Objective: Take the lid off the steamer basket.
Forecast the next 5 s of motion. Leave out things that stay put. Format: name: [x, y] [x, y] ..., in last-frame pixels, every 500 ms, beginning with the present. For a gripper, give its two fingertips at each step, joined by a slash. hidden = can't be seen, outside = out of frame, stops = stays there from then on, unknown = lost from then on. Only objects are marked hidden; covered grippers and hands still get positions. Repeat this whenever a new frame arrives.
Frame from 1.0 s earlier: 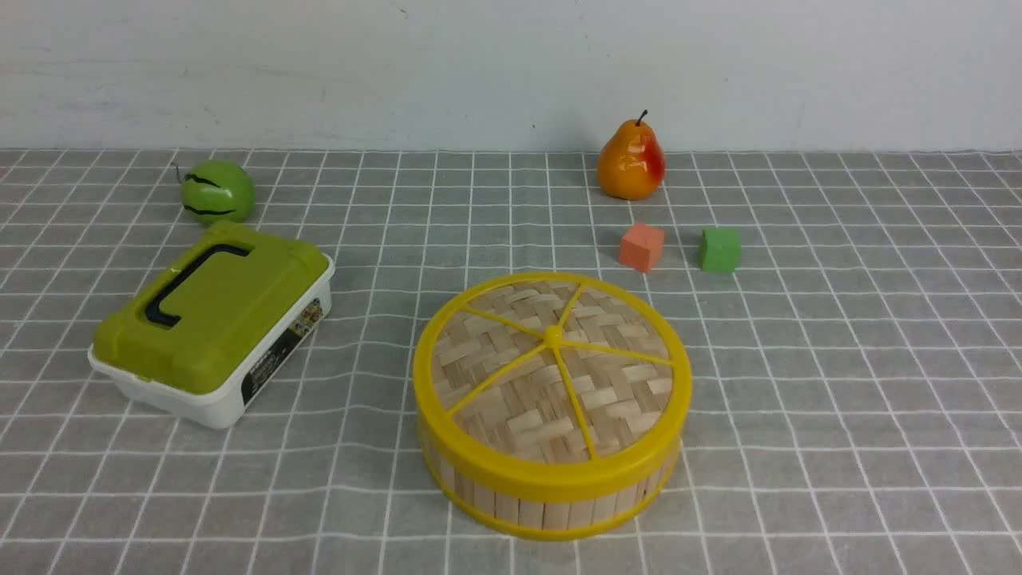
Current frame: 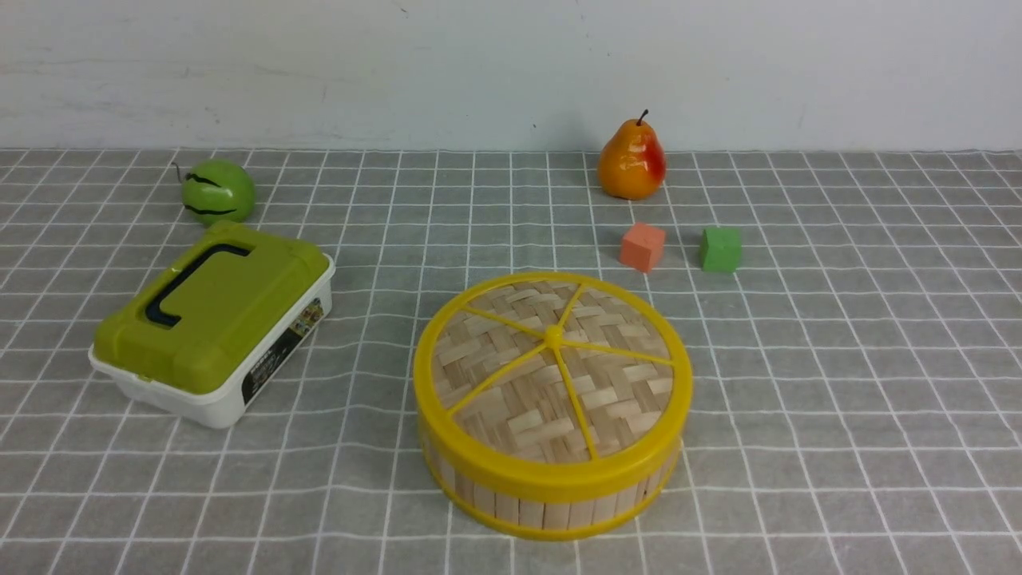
yellow-rimmed woven bamboo lid: [552, 377] [552, 377] [552, 377] [552, 377] [552, 377] [552, 377] [552, 377] [552, 377] [552, 377] [552, 377] [565, 268]
robot's right gripper: outside outside outside outside outside outside [997, 323]/[999, 322] [672, 267]/[677, 262] [546, 333]/[585, 306] [536, 347]/[558, 334] [558, 230]/[568, 224]

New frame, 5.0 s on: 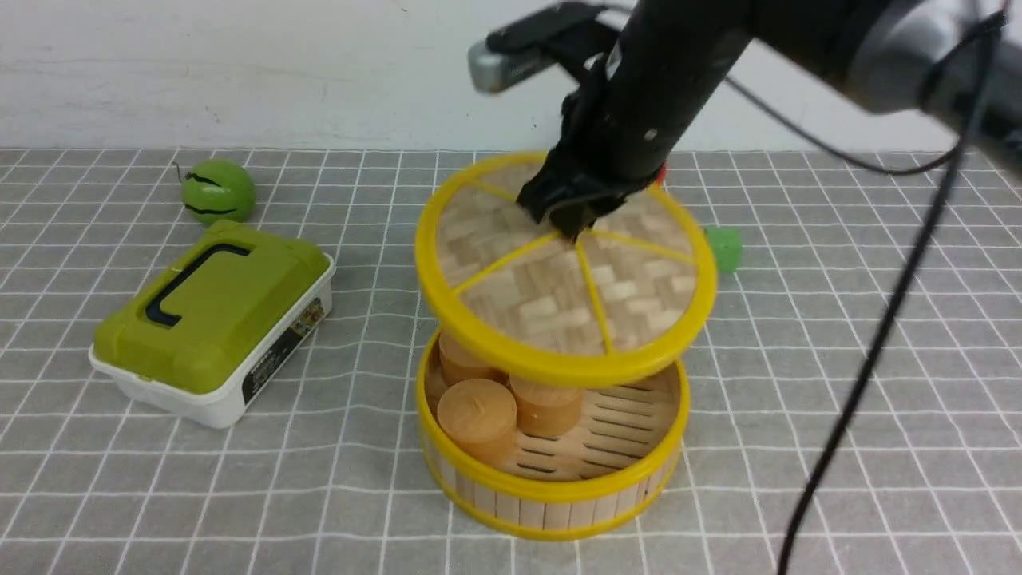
yellow-rimmed woven bamboo lid: [565, 268] [902, 305] [845, 434] [840, 442] stops
robot's right gripper: [558, 230]/[568, 224] [881, 259]/[893, 254] [837, 399]/[852, 395] [876, 313]/[949, 300] outside outside outside outside outside stops

